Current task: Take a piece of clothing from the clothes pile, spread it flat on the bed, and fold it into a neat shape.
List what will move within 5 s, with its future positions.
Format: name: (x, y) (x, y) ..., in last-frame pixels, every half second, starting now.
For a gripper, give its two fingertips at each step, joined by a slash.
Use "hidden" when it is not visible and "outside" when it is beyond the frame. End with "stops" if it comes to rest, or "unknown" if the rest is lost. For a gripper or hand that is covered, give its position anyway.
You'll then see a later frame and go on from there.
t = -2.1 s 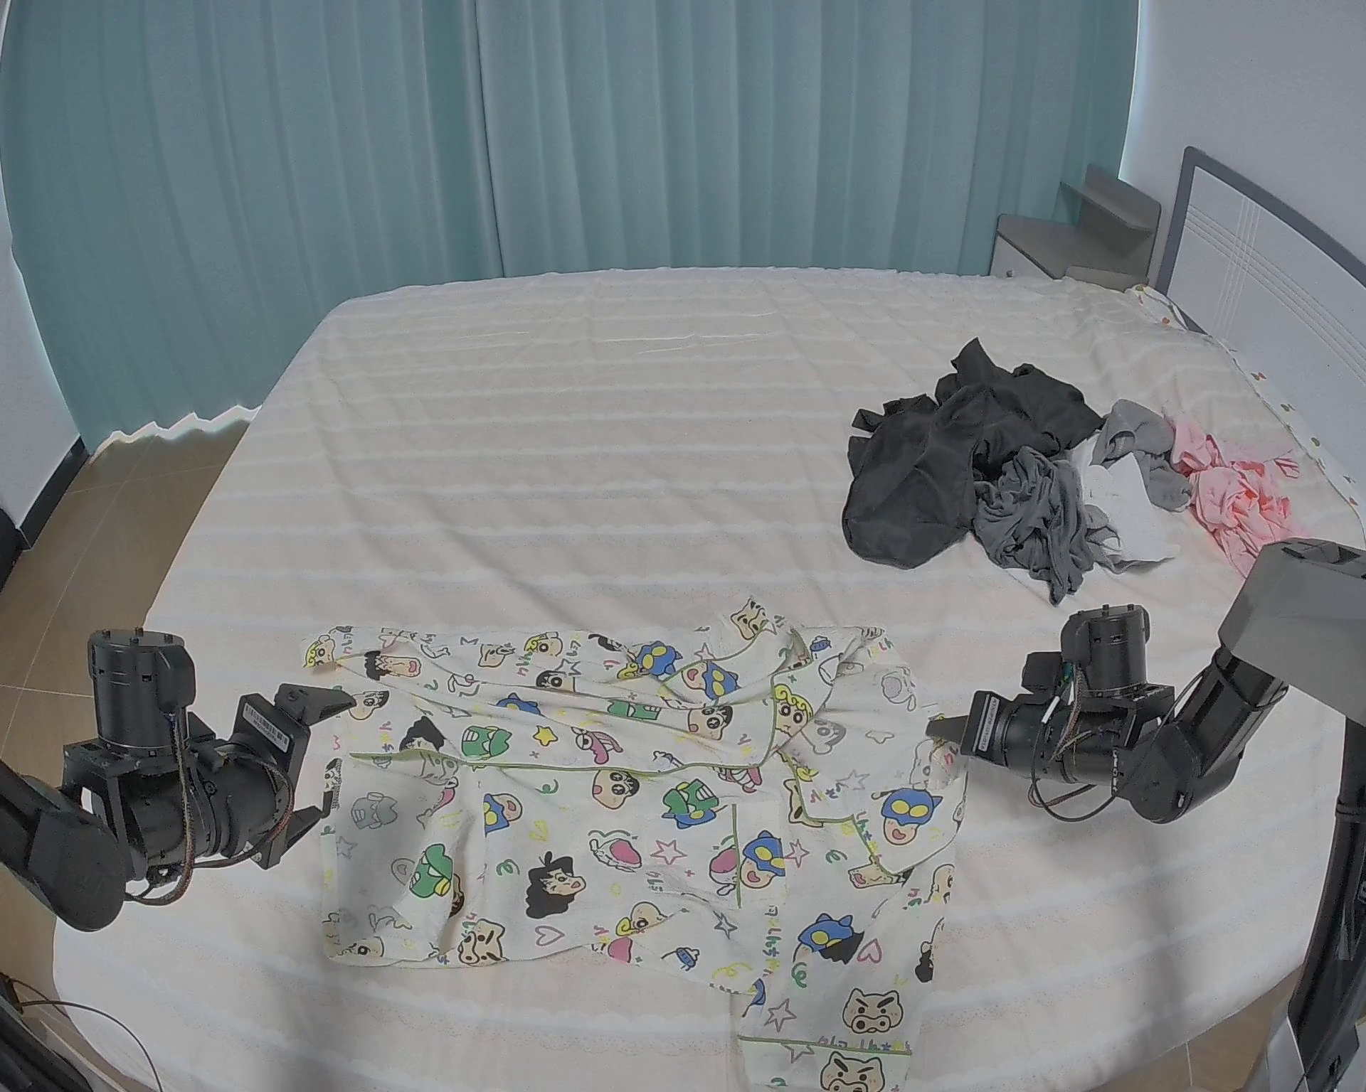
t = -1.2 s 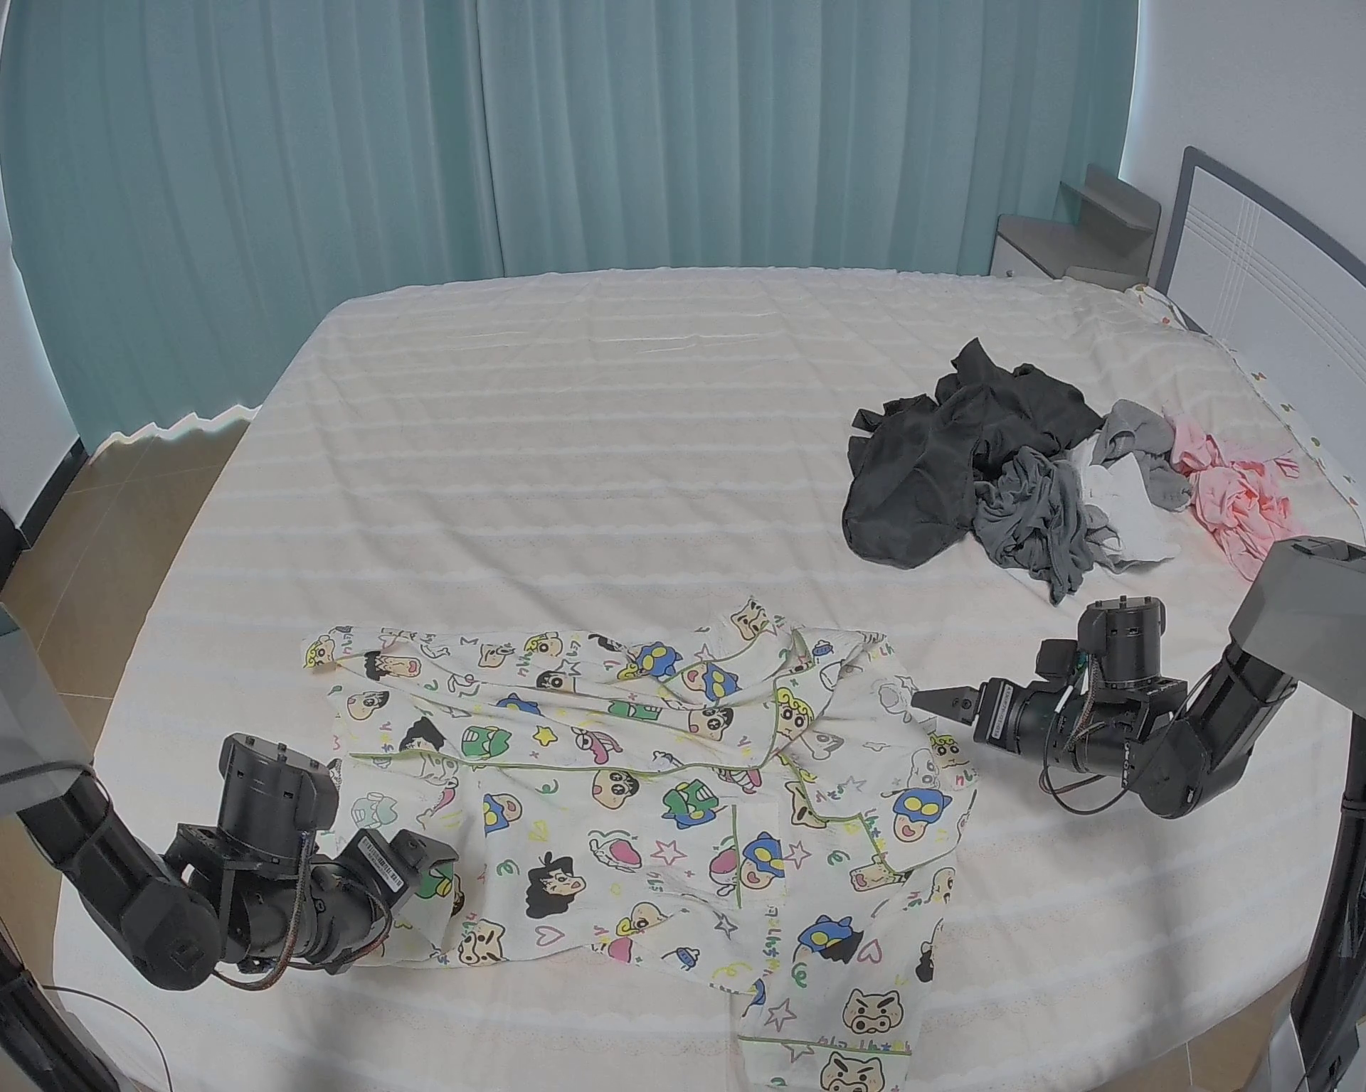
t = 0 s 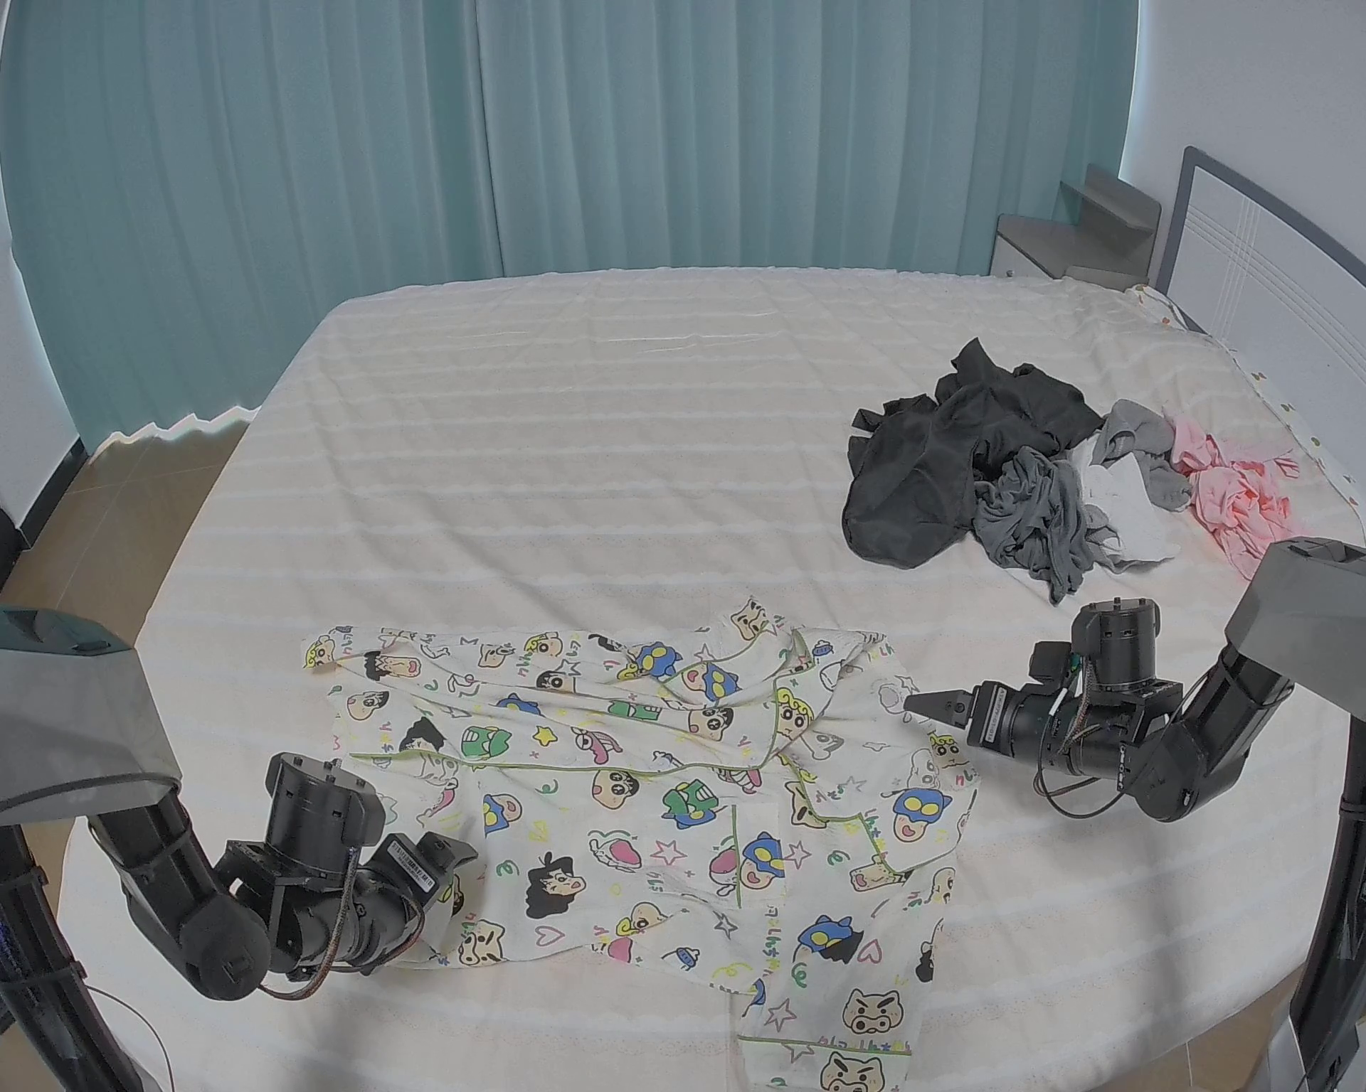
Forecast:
white cartoon-print pajama shirt: (664, 810) (664, 810) (662, 810) (660, 809) (660, 808) (660, 806) (662, 800) (664, 738) (664, 712) stops
robot's left gripper: (408, 927)/(467, 851) (412, 879)/(415, 875) (350, 787)/(354, 783) (298, 734)/(301, 730) (296, 747)/(320, 720) (268, 777)/(322, 711) (299, 872)/(343, 794) (322, 910)/(372, 834) (345, 861)/(401, 788) (356, 831)/(409, 766) (364, 796)/(366, 793)
robot's right gripper: (907, 694)/(971, 718) (904, 699)/(968, 722) (903, 697)/(968, 721) (904, 695)/(969, 719) (905, 694)/(969, 717) (904, 692)/(970, 715) (922, 804)/(990, 812) (916, 844)/(980, 846) (908, 862)/(973, 861) (907, 864)/(972, 863) (880, 907)/(947, 906)

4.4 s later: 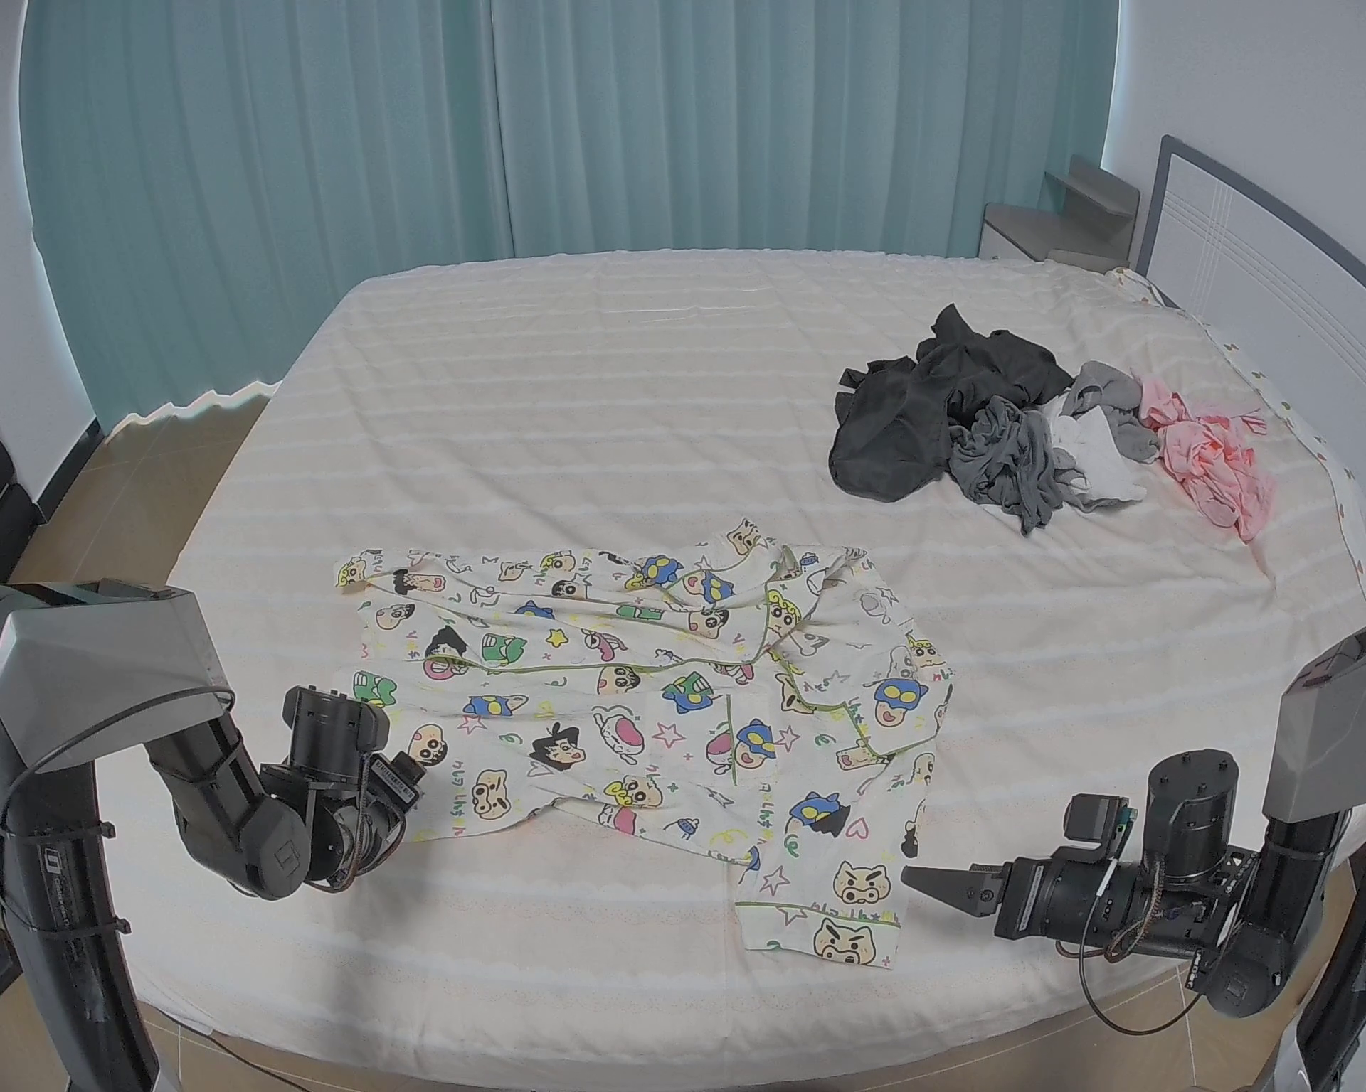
white cartoon-print pajama shirt: (664, 712) (662, 714) (661, 715) (660, 717) (660, 717) (658, 720) (651, 736) (647, 766) (645, 789) stops
robot's left gripper: (357, 838)/(415, 768) (371, 806)/(374, 802) (333, 783)/(335, 780) (316, 776)/(318, 772) (318, 779)/(321, 776) (318, 800)/(321, 797) (309, 842)/(312, 839) (317, 922)/(320, 920) (311, 961)/(315, 960) (270, 984)/(353, 948) (280, 917)/(341, 847)
robot's right gripper: (908, 863)/(972, 862) (892, 898)/(959, 896) (822, 919)/(894, 918) (835, 910)/(912, 913) (813, 933)/(895, 934) (848, 933)/(853, 933) (892, 964)/(897, 963) (898, 1004)/(902, 1003) (900, 1040)/(905, 1038) (863, 1045)/(949, 1018) (923, 824)/(999, 832)

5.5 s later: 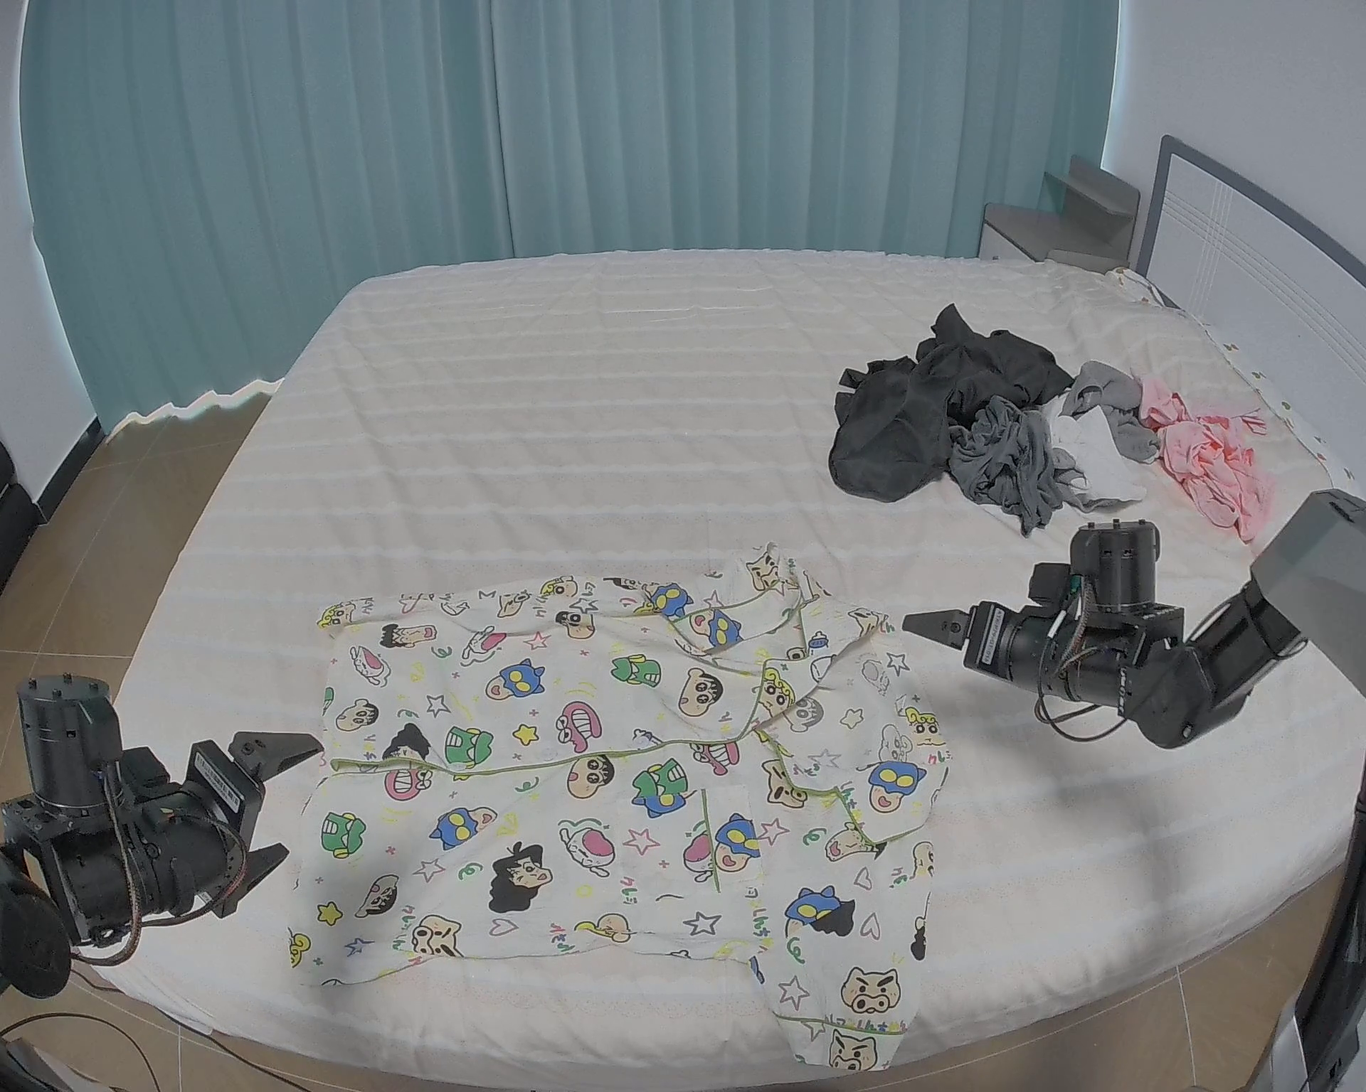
robot's left gripper: (279, 846)/(309, 745) (281, 848)/(302, 743) (284, 852)/(306, 747) (285, 853)/(307, 749) (287, 857)/(310, 753) (290, 861)/(315, 758) stops
robot's right gripper: (905, 616)/(974, 644) (877, 644)/(941, 666) (860, 660)/(924, 681) (888, 678)/(892, 680) (927, 658)/(930, 659) (976, 662)/(978, 664) (944, 638)/(987, 663) (891, 630)/(948, 659) (914, 648)/(917, 649) (947, 637)/(949, 639) (968, 644)/(974, 648)

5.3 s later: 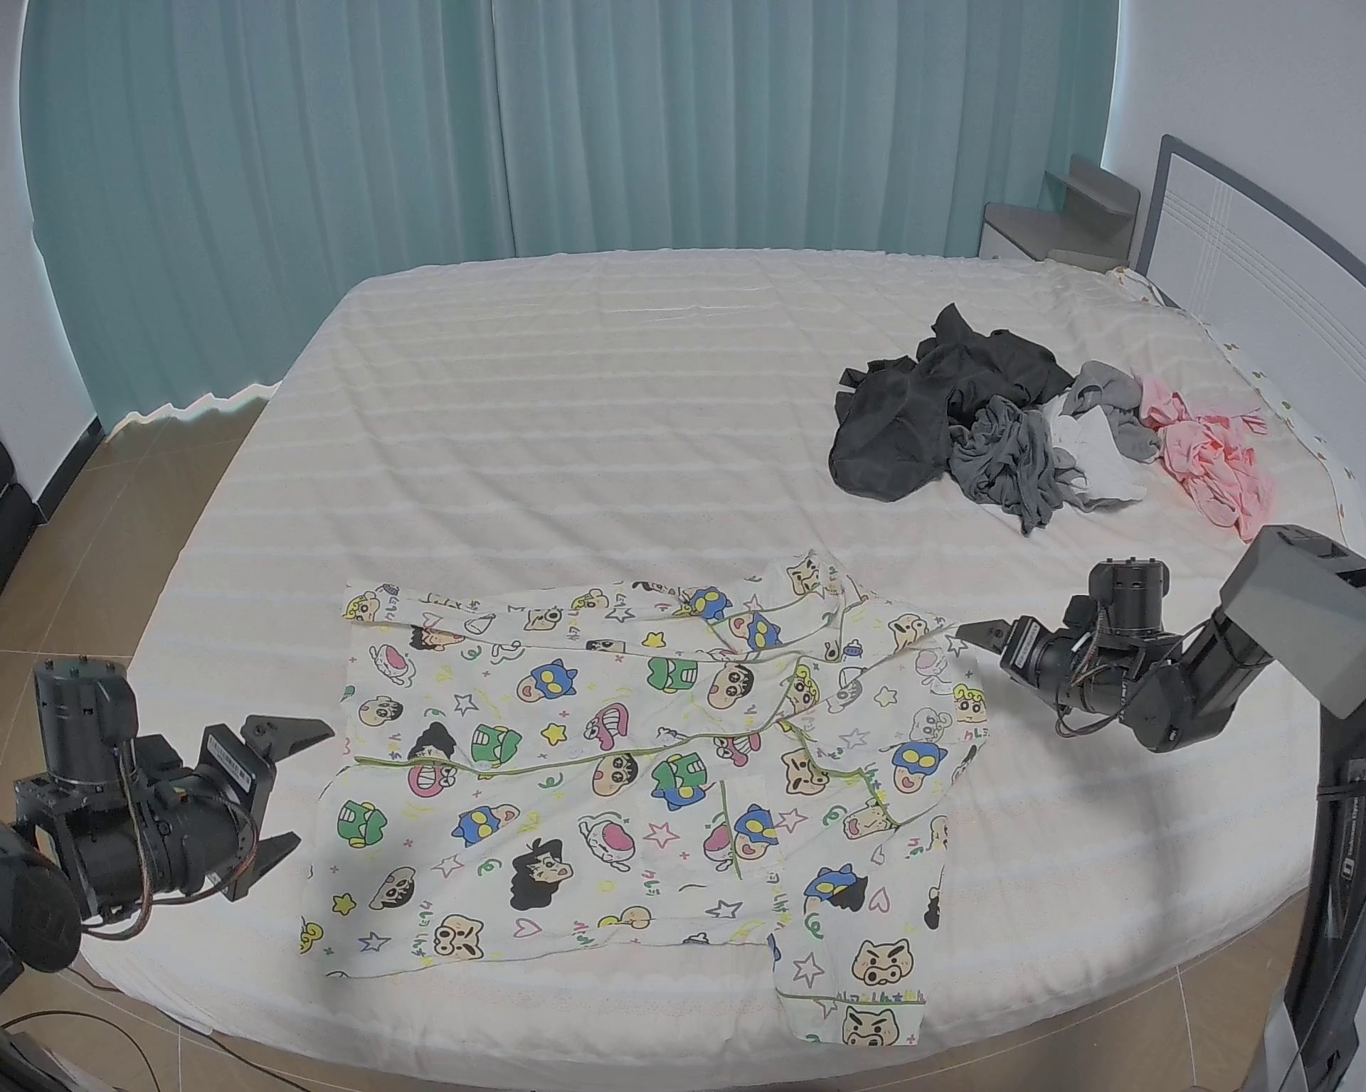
white cartoon-print pajama shirt: (660, 785) (657, 808) (655, 831) (653, 849) stops
robot's left gripper: (292, 836)/(320, 732) (292, 765)/(327, 661) (300, 745)/(336, 641) (316, 723)/(375, 644) (363, 699)/(427, 628) (383, 656)/(437, 587) (358, 592)/(400, 519) (344, 671)/(393, 599) (326, 776)/(385, 716) (319, 789)/(378, 731) (335, 786)/(374, 749)
robot's right gripper: (960, 625)/(1013, 666) (989, 624)/(1033, 684) (988, 632)/(1030, 692) (981, 641)/(1025, 700) (975, 648)/(1019, 706) (974, 653)/(1019, 710) (973, 657)/(1018, 714) stops

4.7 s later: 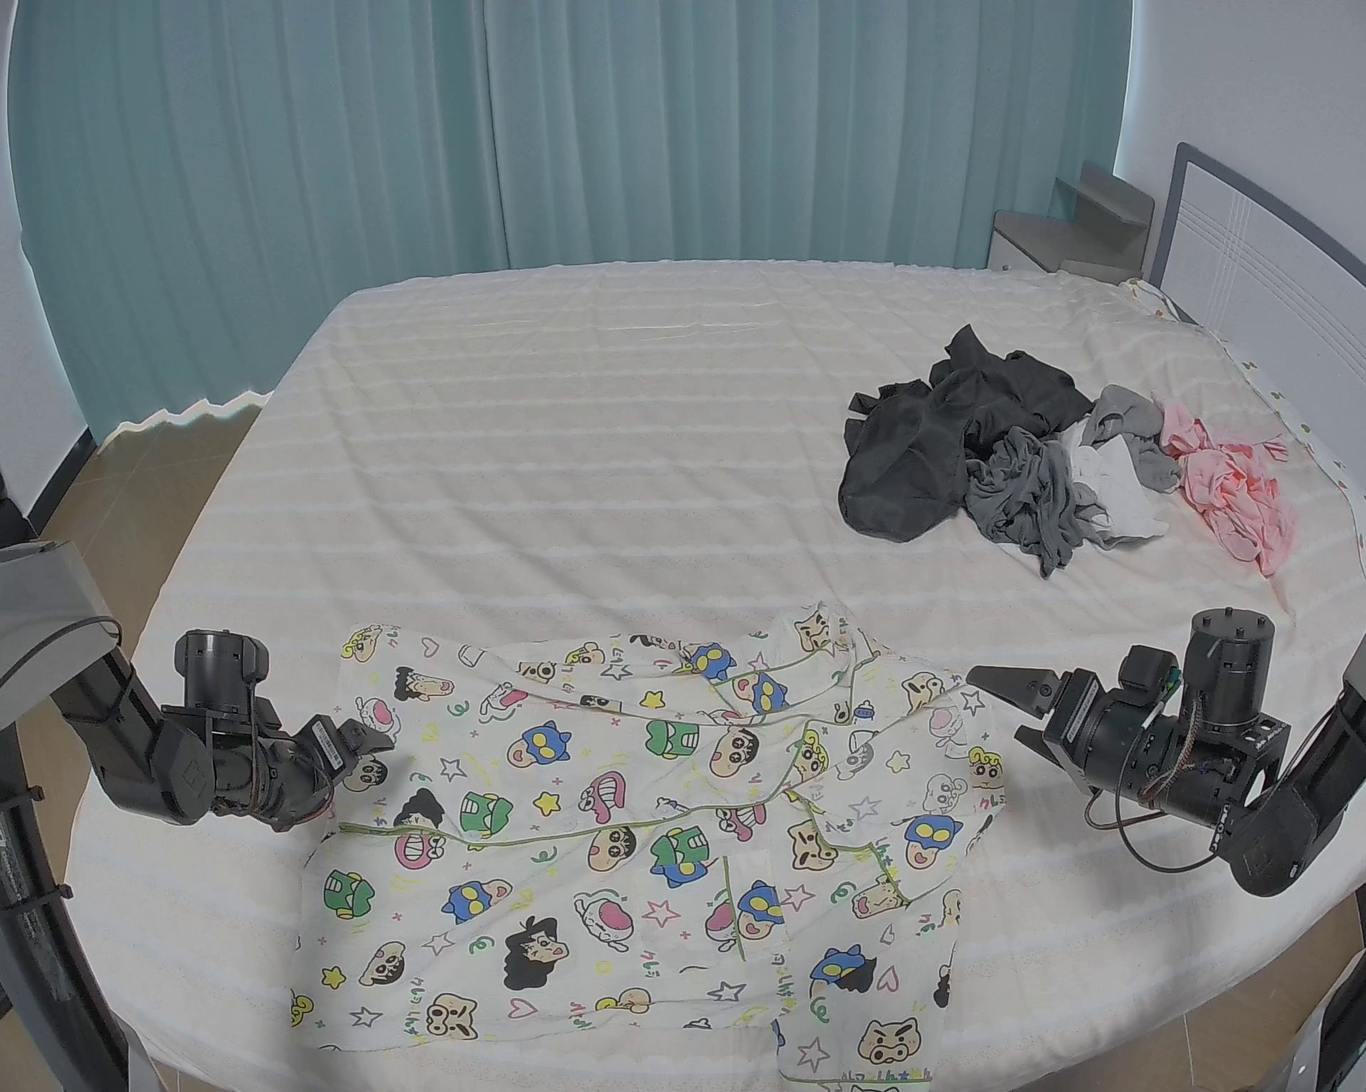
white cartoon-print pajama shirt: (651, 847) (649, 847) (647, 848) (645, 849) (643, 849) (642, 849) (644, 873) stops
robot's left gripper: (322, 797)/(382, 740) (347, 781)/(351, 777) (325, 803)/(328, 801) (315, 818)/(318, 815) (312, 837)/(316, 833) (287, 841)/(334, 770) (286, 832)/(329, 754) (282, 821)/(313, 729) (289, 813)/(308, 714) stops
robot's right gripper: (973, 666)/(1018, 723) (974, 666)/(1019, 723) (974, 667)/(1019, 723) (974, 669)/(1019, 725) (973, 669)/(1018, 726) (972, 671)/(1017, 727) (971, 673)/(1017, 728) (887, 642)/(938, 701) (768, 633)/(833, 698) (721, 673)/(791, 727) (733, 687)/(808, 738)

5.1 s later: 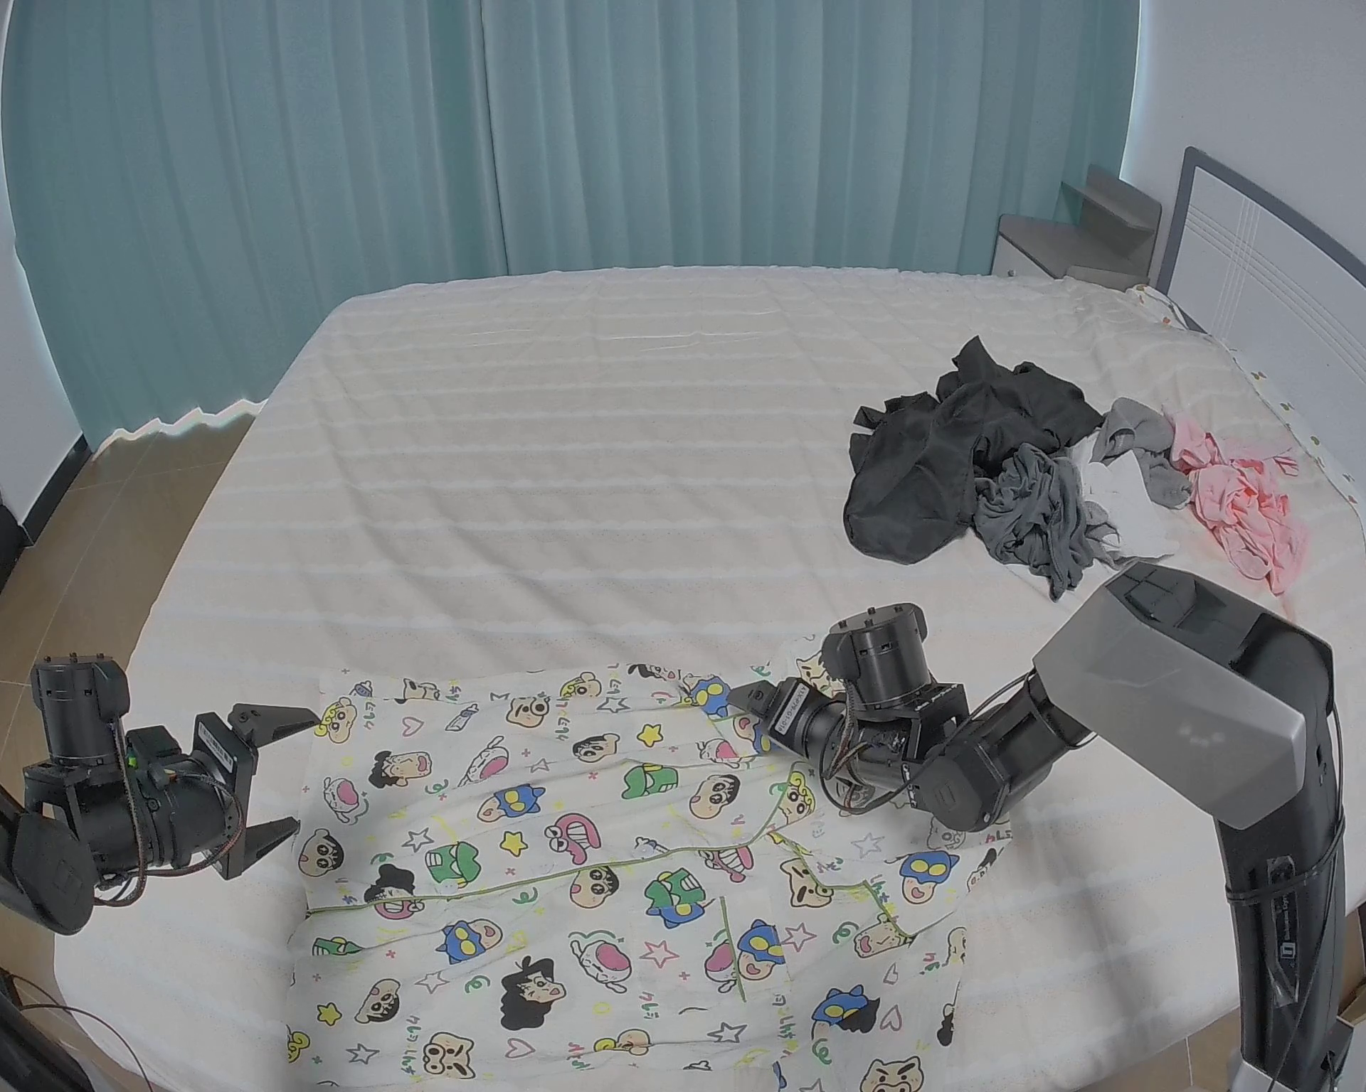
robot's left gripper: (290, 818)/(307, 718) (292, 820)/(309, 720) (293, 823)/(311, 725) (294, 825)/(312, 726) (295, 825)/(312, 726) (296, 828)/(314, 729) (297, 830)/(315, 731) (297, 830)/(315, 731) (297, 830)/(315, 731) (292, 766)/(313, 669) (297, 703)/(345, 633)
robot's right gripper: (733, 688)/(807, 739) (716, 669)/(790, 719) (756, 482)/(815, 543) (805, 531)/(869, 577) (823, 612)/(890, 643) (826, 636)/(895, 657) (848, 658)/(865, 662) (877, 641)/(881, 642) (909, 631)/(912, 632) stops

